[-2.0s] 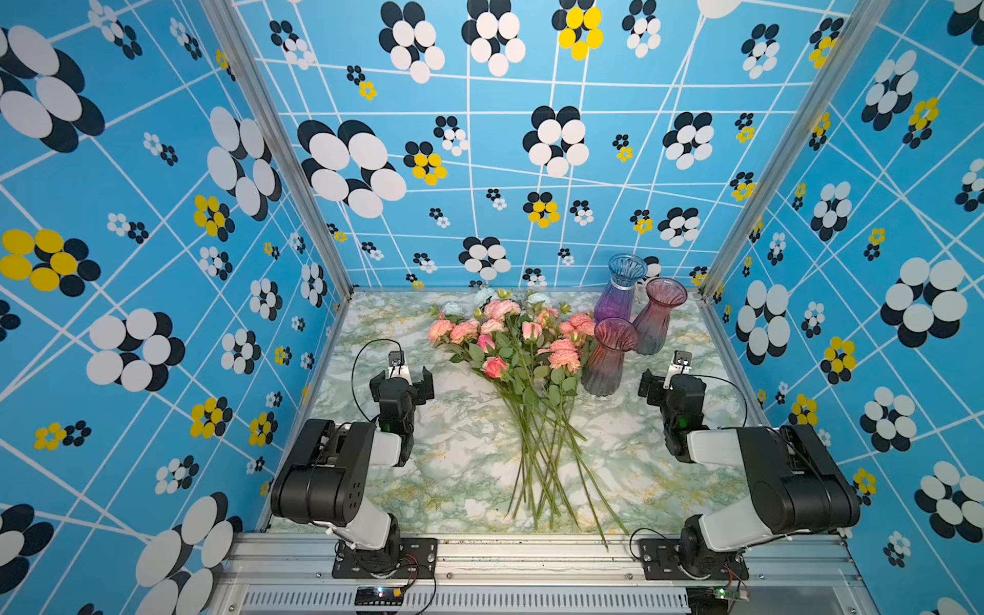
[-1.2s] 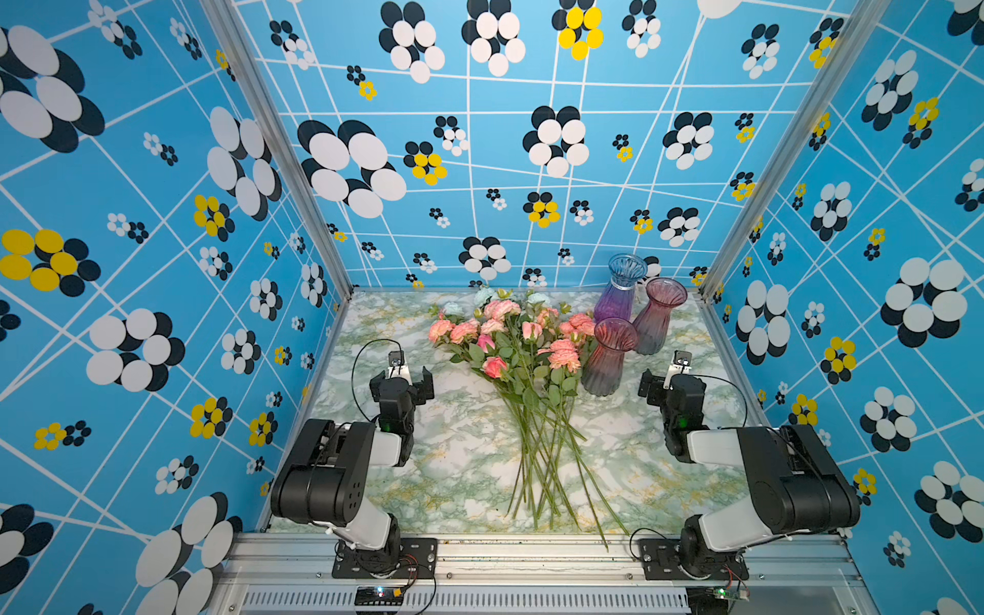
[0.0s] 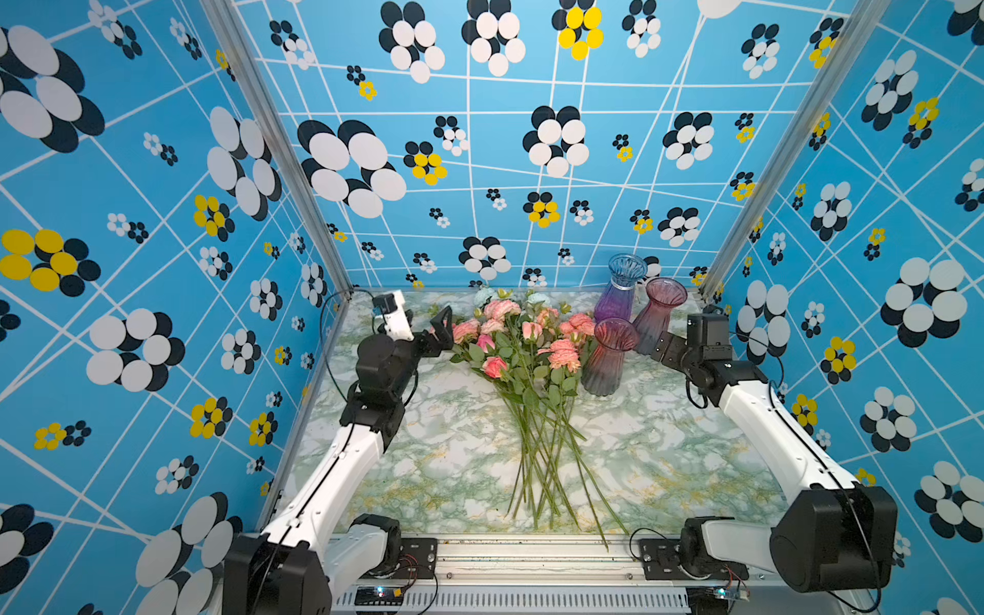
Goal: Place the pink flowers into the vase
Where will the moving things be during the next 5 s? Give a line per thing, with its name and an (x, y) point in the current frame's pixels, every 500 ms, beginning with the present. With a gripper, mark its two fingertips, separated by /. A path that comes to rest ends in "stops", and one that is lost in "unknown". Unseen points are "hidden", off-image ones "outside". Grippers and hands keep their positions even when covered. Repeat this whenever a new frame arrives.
robot's left gripper: (415, 311)/(452, 308) (565, 288)/(599, 298) (577, 325)/(607, 331) (590, 323)/(613, 328) (601, 327)/(616, 331) (608, 327)/(613, 329) (609, 328)/(614, 330) (605, 327)/(611, 328) (597, 334)/(604, 336) stops
robot's right gripper: (662, 343)/(701, 359) (665, 335)/(707, 351) (658, 334)/(699, 348) (646, 336)/(684, 350) (631, 329)/(665, 343) (624, 331)/(653, 345) (620, 337)/(634, 345) (620, 339)/(624, 342) (616, 343)/(620, 345) (612, 346)/(616, 348) (613, 350)/(616, 351)

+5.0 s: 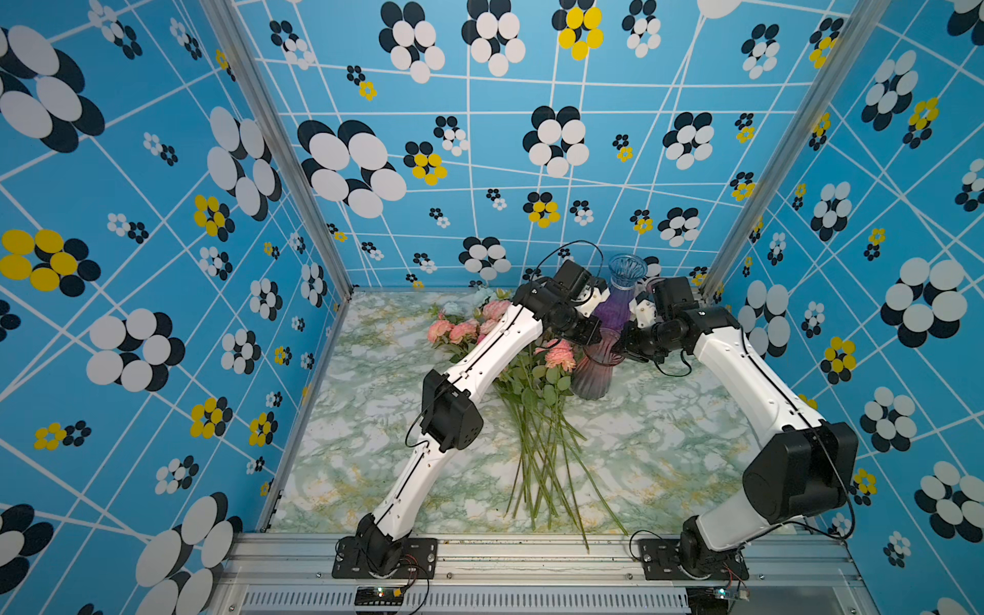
pink ribbed glass vase: (598, 361) (597, 358) (596, 355) (595, 352) (584, 332) (546, 314) (461, 314) (435, 320) (408, 327) (381, 334) (384, 329)
robot's left gripper: (596, 340)/(600, 342) (596, 341)/(601, 342) (596, 342)/(600, 343) (584, 329)/(588, 329) (570, 311)/(573, 311) (527, 293)/(530, 293) (439, 297)/(443, 295) (383, 310)/(387, 308) (358, 312)/(361, 310) stops
robot's right gripper: (613, 350)/(616, 351) (624, 348)/(645, 355) (641, 345)/(681, 359) (638, 349)/(677, 363) (631, 350)/(667, 365) (623, 348)/(657, 364) (598, 349)/(631, 362) (586, 351)/(617, 364) (583, 352)/(615, 365) stops

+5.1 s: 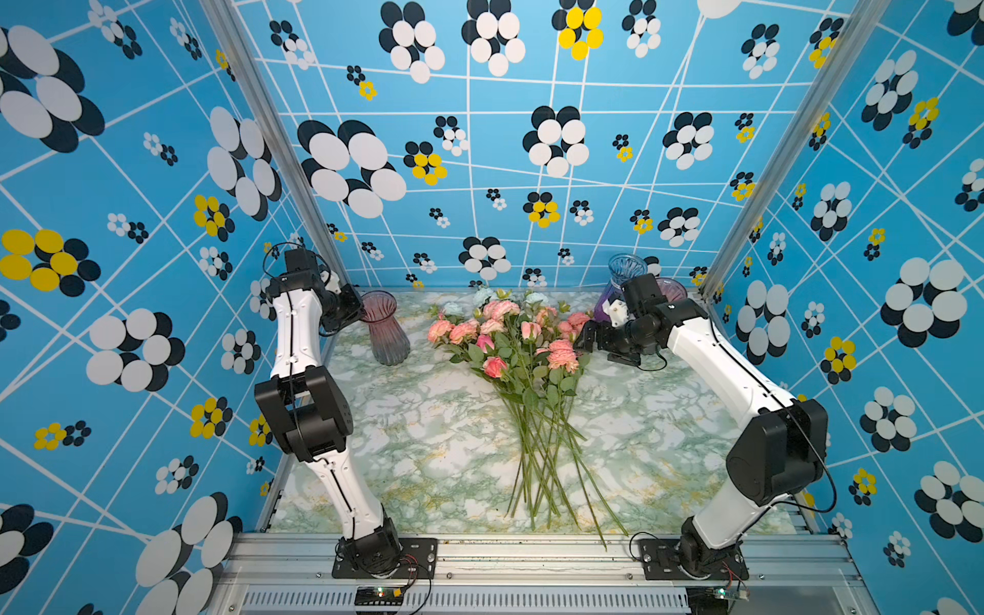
robot's left gripper: (363, 315)/(366, 312) (363, 312)/(366, 310) (366, 312)/(373, 307) (359, 314)/(374, 305) (340, 303)/(370, 288) (362, 287)/(401, 276) (473, 271)/(514, 289) (514, 291)/(552, 309) (467, 308)/(508, 309) (489, 297)/(530, 306) (499, 307)/(537, 318)
robot's right gripper: (575, 347)/(607, 358) (561, 344)/(595, 351) (562, 350)/(598, 352) (563, 353)/(599, 354) (565, 353)/(601, 354) (582, 351)/(619, 355) (637, 313)/(679, 325) (660, 293)/(697, 313) (660, 294)/(696, 314) (665, 294)/(695, 312) (660, 295)/(683, 309)

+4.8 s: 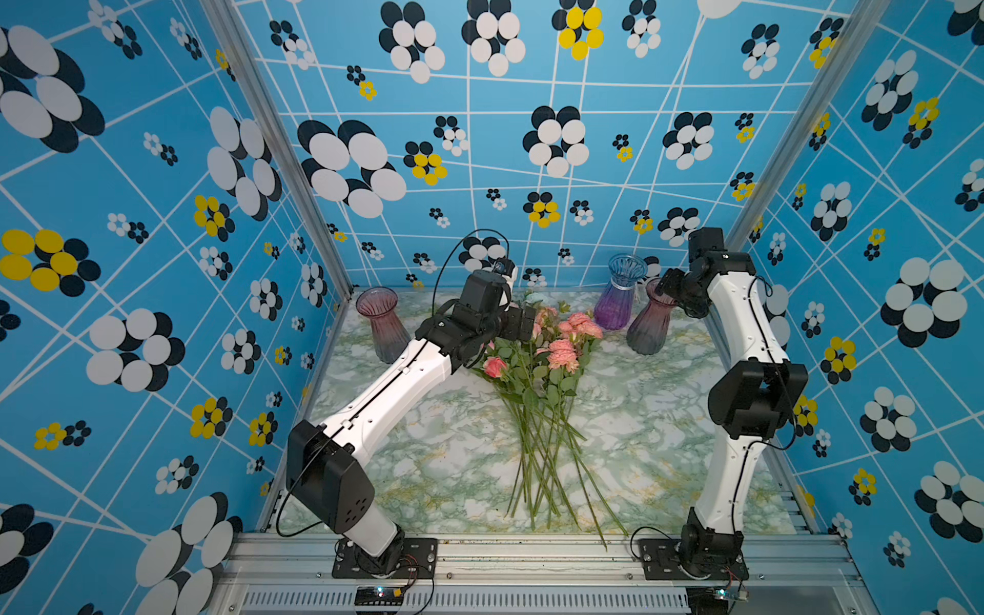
pink ribbed glass vase: (655, 317) (653, 317) (649, 315) (655, 318) (677, 343) (700, 367) (710, 371) stops
robot's left gripper: (495, 305)/(534, 316) (507, 306)/(545, 318) (514, 308)/(551, 321) (517, 310)/(554, 324) (519, 308)/(556, 322) (528, 314)/(564, 329) stops
robot's right gripper: (661, 294)/(687, 309) (658, 301)/(675, 311) (660, 305)/(667, 309) (668, 310)/(671, 312) (685, 341)/(688, 344) (714, 365)/(717, 368) (731, 368)/(734, 371) (733, 368)/(736, 372) (733, 367)/(736, 371) (732, 362)/(739, 370) (732, 352)/(753, 374)

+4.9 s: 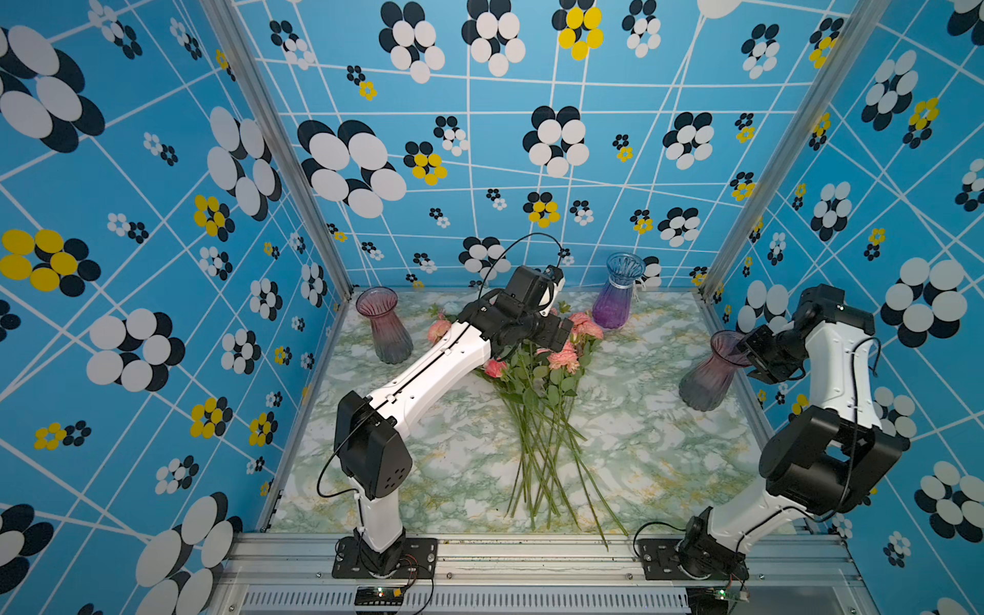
robot's left gripper: (533, 314)/(569, 332) (533, 314)/(569, 332) (510, 298)/(547, 313) (483, 307)/(522, 320) (474, 321)/(512, 331) (472, 320)/(511, 330) (475, 323)/(513, 333) (477, 326)/(515, 336) (480, 328)/(517, 337) (483, 330)/(521, 339) (484, 342)/(520, 348)
robot's right gripper: (731, 354)/(749, 374) (740, 336)/(772, 371) (729, 313)/(767, 345) (620, 355)/(659, 366) (581, 381)/(607, 385) (558, 395)/(578, 398) (552, 394)/(562, 396) (552, 394)/(557, 395) (557, 378)/(559, 378) (564, 350)/(566, 350) (560, 356)/(571, 356)

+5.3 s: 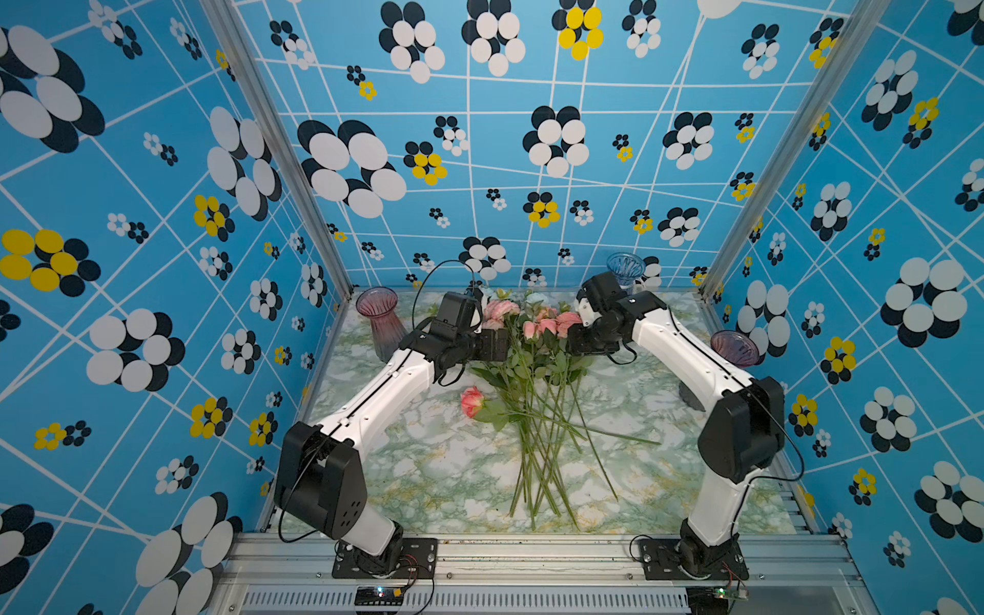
long-stemmed pink rose: (527, 415) (527, 415) (527, 415) (528, 415) (531, 410) (530, 388) (520, 336) (514, 311) (512, 309) stops
robot's left gripper: (474, 341)/(510, 343) (475, 344)/(510, 344) (472, 344)/(507, 343) (467, 342)/(503, 340) (467, 340)/(502, 338) (463, 336)/(497, 331) (474, 324)/(502, 311) (489, 315)/(508, 299) (501, 305)/(512, 295) (513, 295)/(515, 294) (512, 296)/(513, 295)
robot's right gripper: (567, 351)/(587, 350) (561, 409)/(577, 400) (547, 425)/(559, 414) (550, 426)/(557, 419) (551, 423)/(554, 420) (545, 395)/(547, 393) (532, 350)/(534, 349) (525, 331)/(526, 329) (521, 328)/(522, 327) (520, 321)/(522, 321) (519, 322)/(527, 318)

